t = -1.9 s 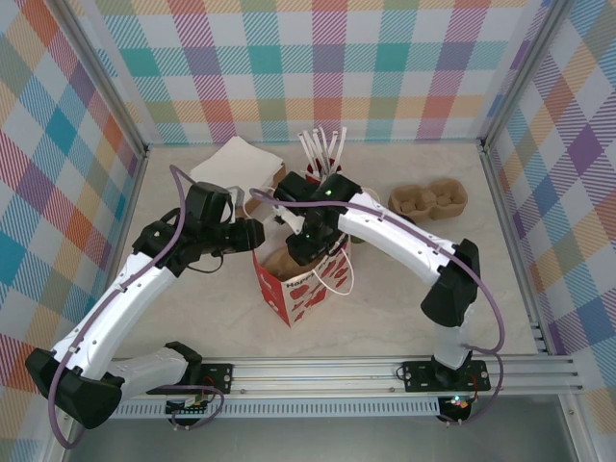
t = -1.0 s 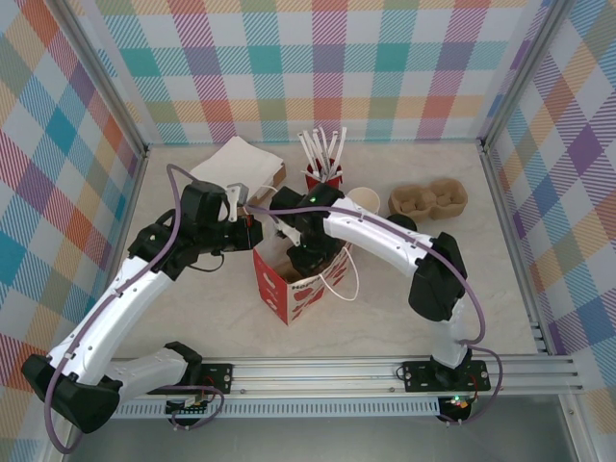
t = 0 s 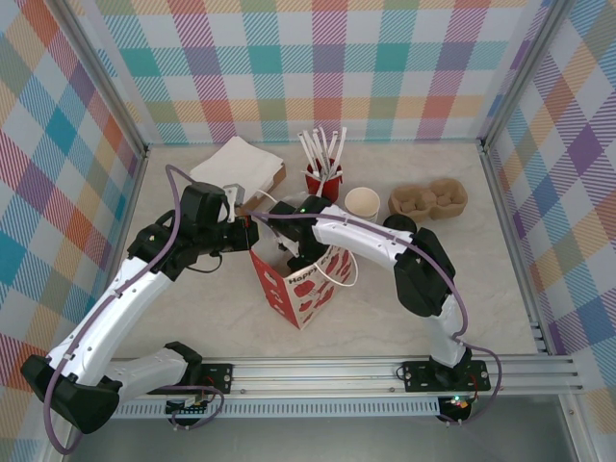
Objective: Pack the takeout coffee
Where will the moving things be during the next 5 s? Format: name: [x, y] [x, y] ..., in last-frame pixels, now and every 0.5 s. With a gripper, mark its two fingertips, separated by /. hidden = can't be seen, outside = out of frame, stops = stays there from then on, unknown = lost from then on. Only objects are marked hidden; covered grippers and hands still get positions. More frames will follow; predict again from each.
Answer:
red and white paper bag: [300, 261] [296, 255] [291, 253] [291, 252] [290, 251] [290, 251] [290, 251] [290, 251] [290, 252] [312, 245] [297, 257]
brown pulp cup carrier: [299, 270] [300, 265] [300, 263] [300, 263] [299, 262] [299, 262] [299, 262] [299, 262] [299, 262] [307, 253] [291, 268]
robot's left gripper: [256, 230]/[256, 230] [255, 227]/[255, 227] [253, 234]/[253, 234] [252, 234]/[252, 234] [244, 236]/[256, 234] [229, 219]/[250, 218] [258, 184]/[280, 193] [282, 175]/[300, 193] [301, 186]/[312, 202] [298, 194]/[299, 195] [274, 207]/[274, 207]
robot's right gripper: [308, 283]/[318, 275] [292, 273]/[314, 256] [281, 252]/[307, 232] [287, 216]/[318, 197] [331, 200]/[370, 185] [394, 213]/[435, 208] [402, 252]/[443, 250] [399, 260]/[438, 258] [394, 260]/[433, 259] [393, 260]/[431, 259] [397, 247]/[435, 250]

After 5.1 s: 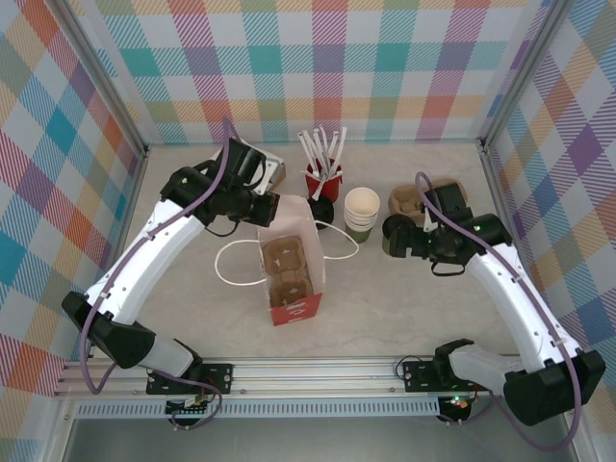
red and white paper bag: [292, 260] [295, 241] stops
green coffee cup with black lid: [398, 235] [398, 235] [398, 235] [399, 235] [400, 234] [401, 234] [402, 234] [406, 236] [411, 230] [383, 202] [334, 203]
robot's left gripper: [271, 210]/[271, 210] [245, 203]/[263, 202] [204, 214]/[240, 213] [199, 225]/[236, 223] [200, 225]/[237, 223] [202, 226]/[239, 225] [204, 226]/[242, 225] [207, 228]/[244, 226] [219, 221]/[254, 216] [231, 214]/[262, 208] [241, 218]/[266, 212]
robot's right gripper: [397, 246]/[435, 250] [391, 246]/[427, 249] [384, 244]/[419, 247] [382, 233]/[416, 235] [383, 229]/[417, 230] [384, 233]/[418, 233] [383, 234]/[415, 233] [387, 237]/[415, 236] [397, 237]/[428, 236] [364, 205]/[396, 195] [304, 207]/[333, 193]

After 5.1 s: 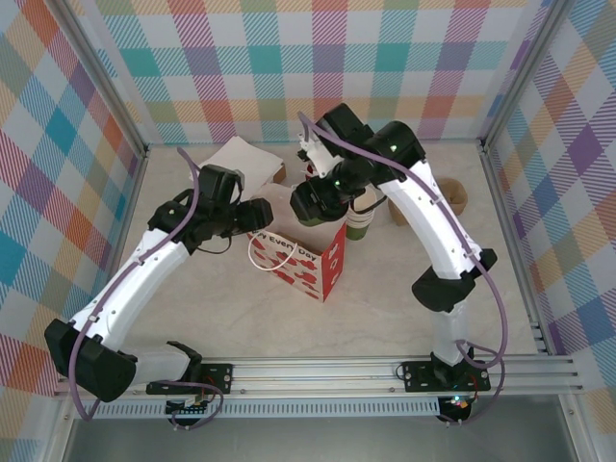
red and white paper bag: [295, 241] [300, 243] [302, 244] [302, 244] [300, 244] [303, 244] [308, 244] stops
green coffee cup with black lid: [323, 204] [317, 221] [317, 228] [321, 227] [317, 239] [321, 235] [327, 239] [329, 244] [329, 249] stops
robot's left gripper: [243, 219]/[266, 214] [251, 223]/[269, 218] [252, 224]/[269, 220] [252, 224]/[268, 220] [255, 223]/[270, 219] [256, 224]/[271, 220] [258, 224]/[272, 221] [266, 222]/[270, 221] [273, 217]/[276, 216] stops
robot's right gripper: [300, 210]/[329, 196] [290, 230]/[317, 213] [295, 235]/[322, 219] [301, 234]/[327, 218] [296, 249]/[320, 231] [300, 246]/[325, 228] [310, 249]/[334, 231] [317, 259]/[339, 239] [322, 263]/[340, 240] stops

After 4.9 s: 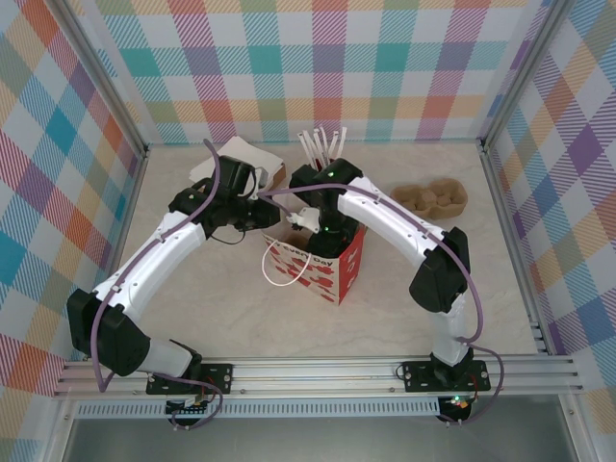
robot's right gripper: [325, 264]/[340, 240] [325, 266]/[340, 243] [325, 268]/[340, 245] [324, 272]/[340, 250] [322, 273]/[337, 252] [323, 276]/[338, 255] stops

